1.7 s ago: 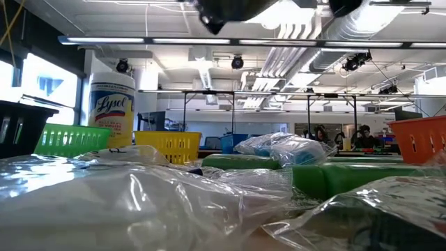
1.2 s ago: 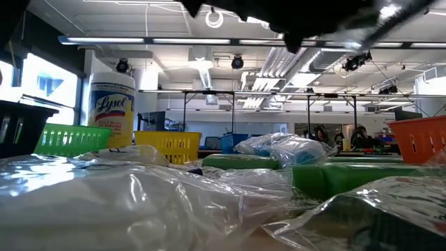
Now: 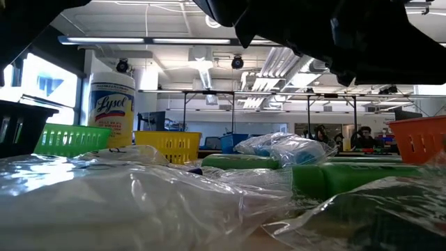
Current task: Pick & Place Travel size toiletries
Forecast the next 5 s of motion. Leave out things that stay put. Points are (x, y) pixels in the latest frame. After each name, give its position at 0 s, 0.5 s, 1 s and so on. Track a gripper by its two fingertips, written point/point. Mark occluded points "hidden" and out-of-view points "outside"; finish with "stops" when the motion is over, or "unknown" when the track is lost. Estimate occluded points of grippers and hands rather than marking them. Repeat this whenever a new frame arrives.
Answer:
robot's left gripper: (443, 79)/outside (287, 35)/(279, 22) outside (128, 28)/(128, 28) (110, 67)/(110, 67) (111, 83)/(111, 83) (113, 82)/(113, 82) (112, 83)/(112, 83) (113, 83)/(113, 83) (114, 79)/(114, 79) (114, 79)/(114, 79)
robot's right gripper: outside outside outside outside (320, 11)/(320, 11) (334, 33)/(334, 33) (330, 40)/(330, 40) (327, 47)/(327, 47) (323, 56)/(323, 56) (308, 63)/(308, 63) (286, 80)/(286, 80)

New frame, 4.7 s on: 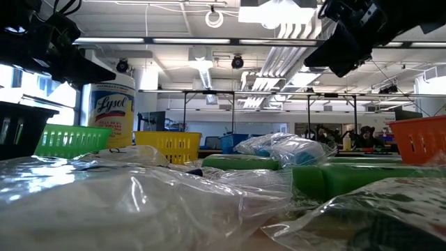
small green bottle: (358, 164) (358, 164) (358, 164) (358, 164) (358, 164) (358, 164) (347, 163) (318, 154) (280, 132) (242, 111) (243, 140)
robot's right gripper: (305, 65)/(305, 65) (290, 94)/(290, 94) (312, 93)/(297, 110) (313, 123)/(305, 133) (339, 145)/(323, 155) (339, 178)/(318, 177) (301, 172)/(294, 170) (289, 146)/(285, 144) (247, 87)/(248, 86) (227, 94)/(231, 97) (230, 127)/(234, 128)

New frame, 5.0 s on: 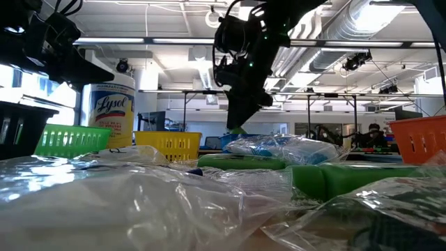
robot's left gripper: (112, 82)/(112, 82) (112, 82)/(112, 82) (112, 82)/(112, 82) (111, 84)/(111, 84) (113, 80)/(113, 80) (114, 77)/(114, 77) (114, 78)/(114, 78) (114, 79)/(114, 79) (119, 71)/(119, 71) (155, 82)/(155, 81) (173, 114)/(141, 117)
robot's right gripper: (230, 127)/(234, 128) (230, 128)/(238, 131) (211, 6)/(212, 15) outside outside outside (350, 24)/(350, 24) (350, 30)/(350, 30) (349, 31)/(349, 31) stops

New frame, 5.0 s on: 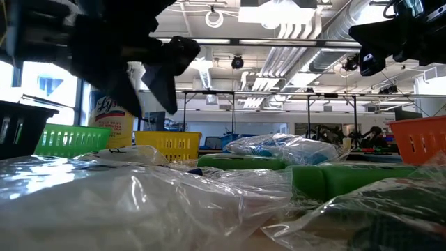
dark blue razor: (167, 174) (167, 174) (169, 174) (173, 160) (175, 77) (188, 36) (190, 94) (180, 119) (180, 128) hidden hidden
robot's left gripper: (173, 114)/(141, 117) (181, 151)/(141, 159) (169, 179)/(132, 188) (161, 180)/(157, 181) (177, 59)/(172, 58) (205, 15)/(204, 13) (183, 106)/(184, 105) (176, 120)/(177, 119) (171, 135)/(173, 134) (174, 133)/(181, 128) (175, 61)/(175, 55)
robot's right gripper: (349, 34)/(349, 34) (349, 34)/(349, 34) (349, 35)/(349, 35) (349, 37)/(349, 37) (349, 41)/(349, 41) (350, 43)/(350, 43) stops

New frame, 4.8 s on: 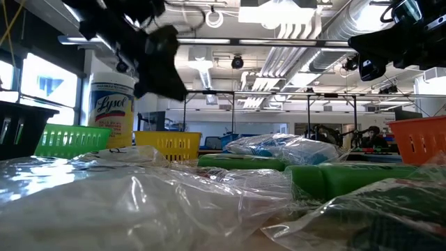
robot's left gripper: (183, 100)/(187, 95) (148, 43)/(145, 39) (127, 63)/(127, 63) (118, 61)/(118, 61) (121, 60)/(121, 60) (122, 62)/(122, 62) (120, 67)/(120, 67) (121, 65)/(121, 65) (123, 63)/(123, 63) (124, 62)/(124, 62) (126, 58)/(126, 58)
robot's right gripper: (349, 45)/(349, 45) (347, 46)/(347, 46) (342, 50)/(342, 50) (348, 34)/(348, 34) (337, 19)/(337, 19) (276, 40)/(274, 51) (267, 112)/(279, 126) (272, 123)/(280, 127) (270, 123)/(280, 128) (259, 112)/(274, 125) (262, 135)/(278, 146)

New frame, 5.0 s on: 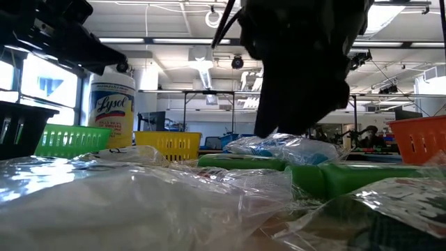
blue toothbrush in clear bag: (284, 151) (287, 151) (270, 122) (212, 66) (145, 33) (95, 36) (59, 67) (54, 89) hidden hidden hidden
robot's left gripper: (126, 58)/(126, 58) (125, 59)/(125, 59) (124, 64)/(124, 64) (123, 42)/(123, 42) outside outside outside outside outside outside outside
robot's right gripper: (262, 135)/(278, 146) (259, 146)/(267, 147) (253, 119)/(253, 119) (191, 44)/(191, 44) (145, 29)/(145, 29) (93, 15)/(93, 15) (63, 68)/(63, 68) (55, 68)/(64, 77) outside outside outside

